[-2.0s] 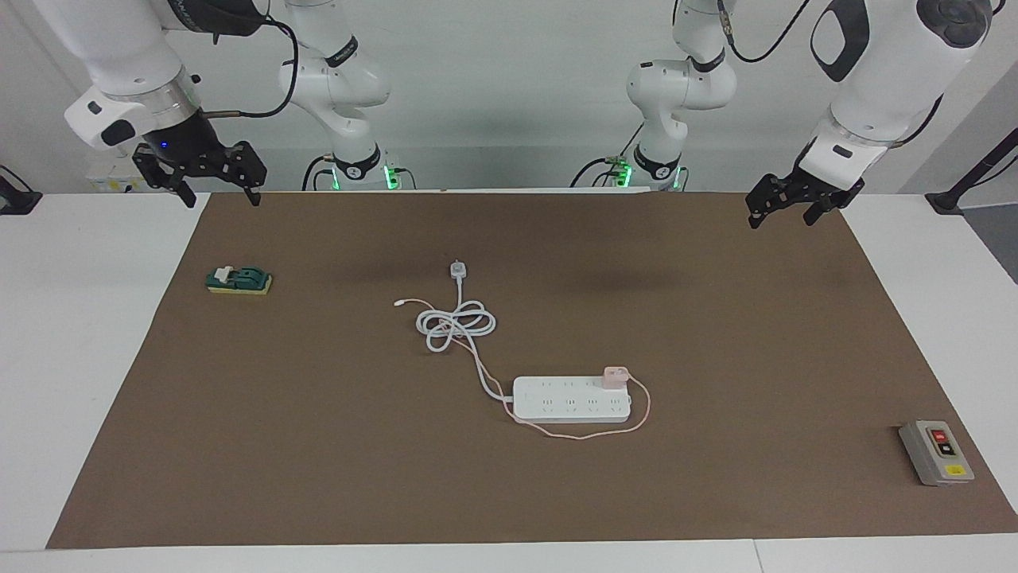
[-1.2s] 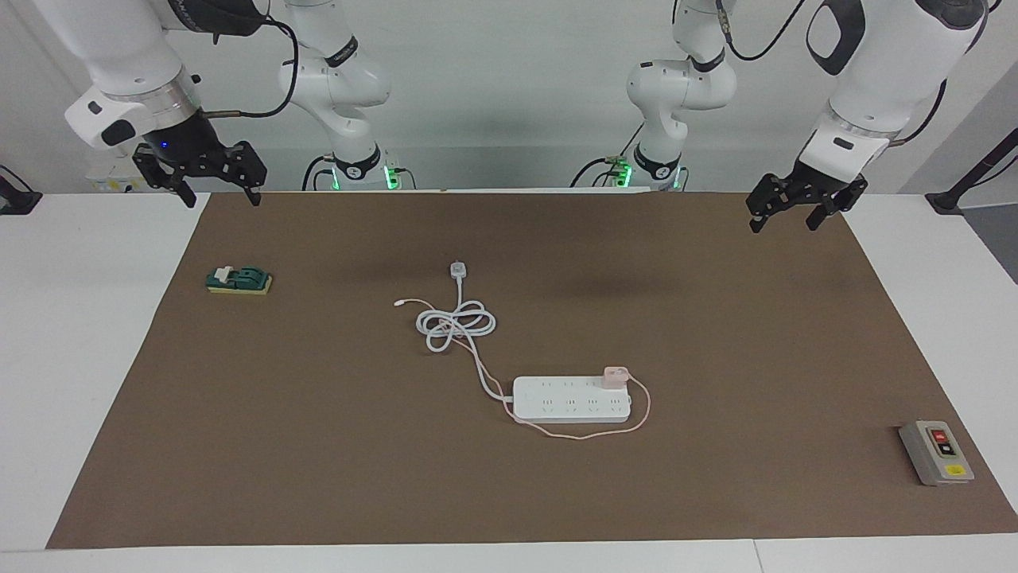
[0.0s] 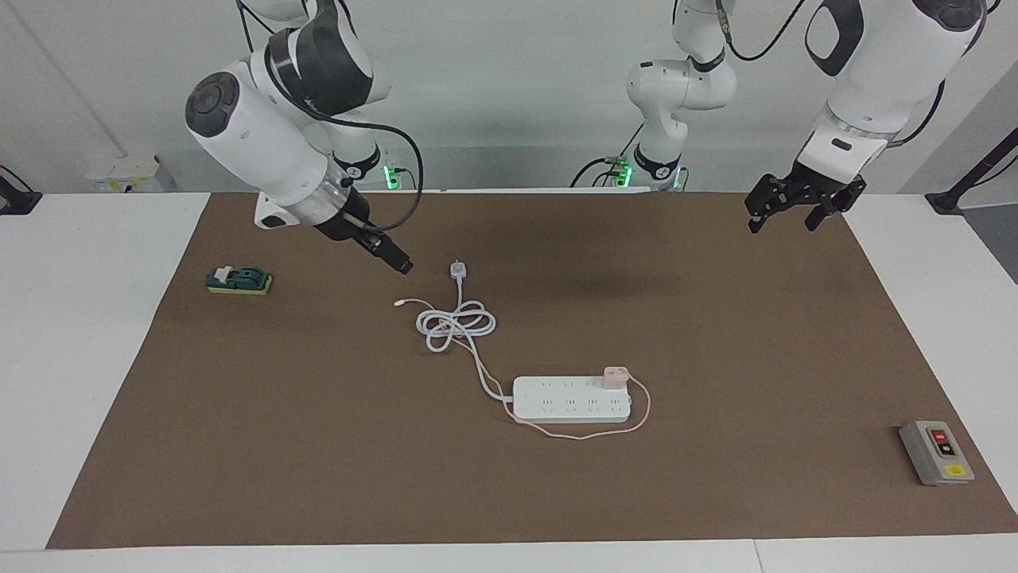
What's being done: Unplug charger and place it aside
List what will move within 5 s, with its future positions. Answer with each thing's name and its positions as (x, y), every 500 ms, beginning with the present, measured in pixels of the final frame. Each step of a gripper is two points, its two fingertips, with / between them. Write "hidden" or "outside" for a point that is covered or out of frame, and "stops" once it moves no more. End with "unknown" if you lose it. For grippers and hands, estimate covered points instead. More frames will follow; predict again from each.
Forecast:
robot's left gripper: (757, 228)/(809, 225) (756, 225)/(809, 223) (761, 224)/(813, 220) (772, 217)/(812, 200) (725, 280)/(731, 243) (668, 359)/(661, 317) (647, 391)/(636, 347) (645, 394)/(634, 350) (624, 394)/(613, 351) (622, 398)/(610, 355) (620, 396)/(611, 363)
robot's right gripper: (379, 244)/(409, 269) (464, 268)/(481, 305) (507, 317)/(517, 360) (535, 356)/(542, 399) (543, 363)/(552, 405) (543, 369)/(552, 411) (541, 373)/(551, 415) stops

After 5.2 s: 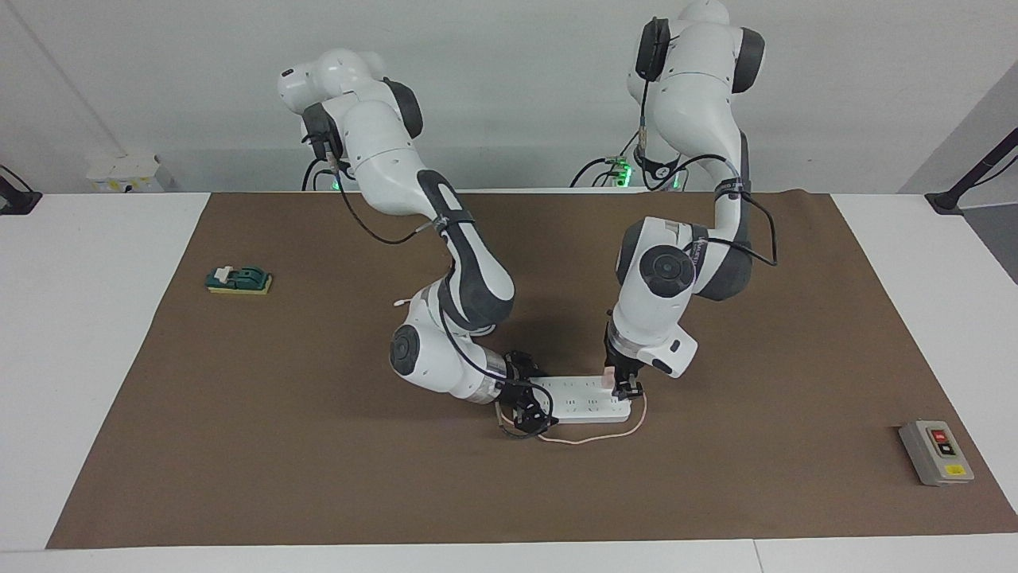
pink charger with cable: (616, 377) (616, 377) (619, 374) (640, 343) (682, 321) (700, 300) (713, 271) (746, 288) (748, 299) (759, 306) (769, 310)
robot's left gripper: (619, 395)/(611, 366) (616, 388)/(613, 375) (618, 384)/(615, 371) (643, 352)/(641, 338) (676, 328)/(683, 317) (694, 304)/(703, 295) (702, 269)/(715, 266) (745, 284)/(757, 284) (741, 296)/(752, 297) (763, 289)/(777, 290) (787, 264)/(824, 268)
robot's right gripper: (544, 380)/(554, 420) (544, 380)/(554, 420) (545, 380)/(554, 420) (545, 380)/(554, 420) (552, 375)/(563, 416) (536, 327)/(549, 373) (491, 285)/(505, 332) (397, 246)/(407, 289) (291, 233)/(334, 251) (228, 223)/(291, 224) (223, 217)/(283, 212)

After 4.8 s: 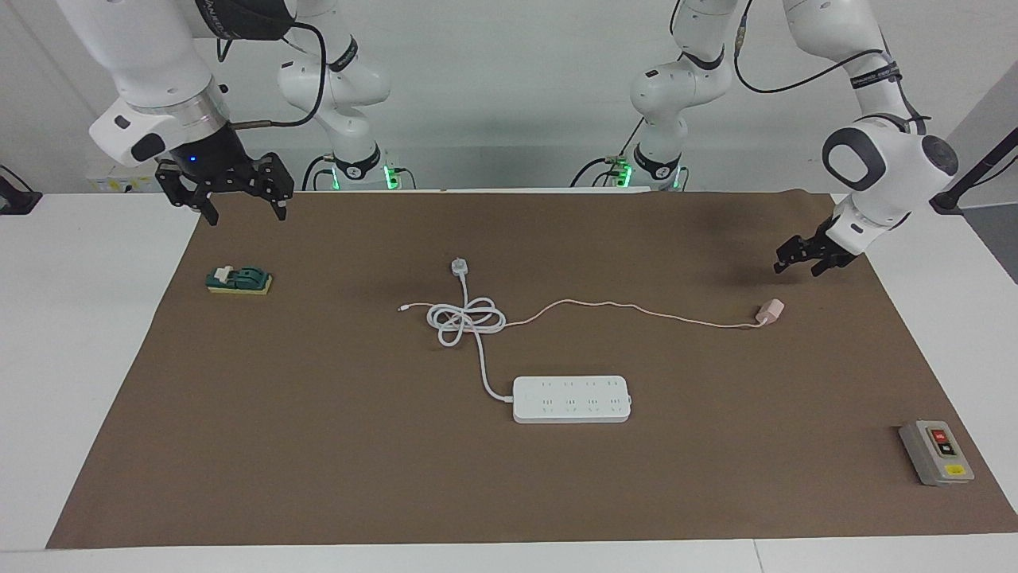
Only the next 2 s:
robot's left gripper: (780, 271)/(814, 273) (800, 254)/(839, 256) (799, 228)/(842, 223) (790, 197)/(833, 188) (766, 200)/(813, 194)
robot's right gripper: (218, 219)/(280, 215) (206, 221)/(267, 217) (209, 201)/(268, 197) (205, 195)/(265, 192) (201, 194)/(262, 194)

